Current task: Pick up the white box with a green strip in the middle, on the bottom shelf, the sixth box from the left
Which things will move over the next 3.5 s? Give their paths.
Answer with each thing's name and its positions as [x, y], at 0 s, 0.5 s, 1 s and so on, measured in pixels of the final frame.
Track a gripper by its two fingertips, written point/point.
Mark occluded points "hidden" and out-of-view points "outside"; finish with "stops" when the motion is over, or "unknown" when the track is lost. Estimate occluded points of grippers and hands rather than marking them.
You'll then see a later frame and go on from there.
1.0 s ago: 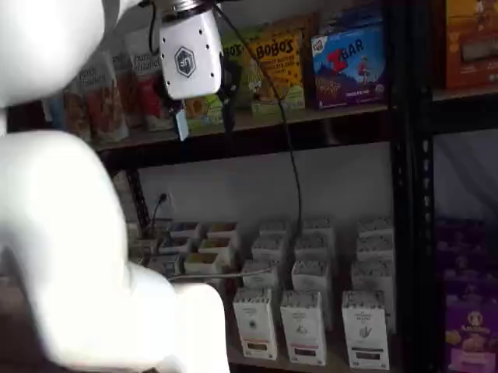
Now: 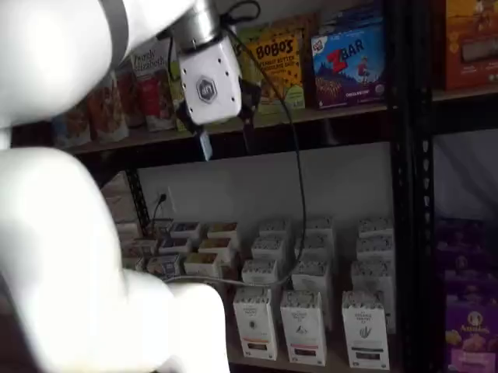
gripper: [210, 155]/[250, 146] [223, 191]/[261, 184] [239, 231]/[275, 224] [254, 261]/[289, 256] [267, 283]/[301, 278] [275, 296]/[309, 292] [284, 314]/[317, 313] [291, 315]/[322, 314]

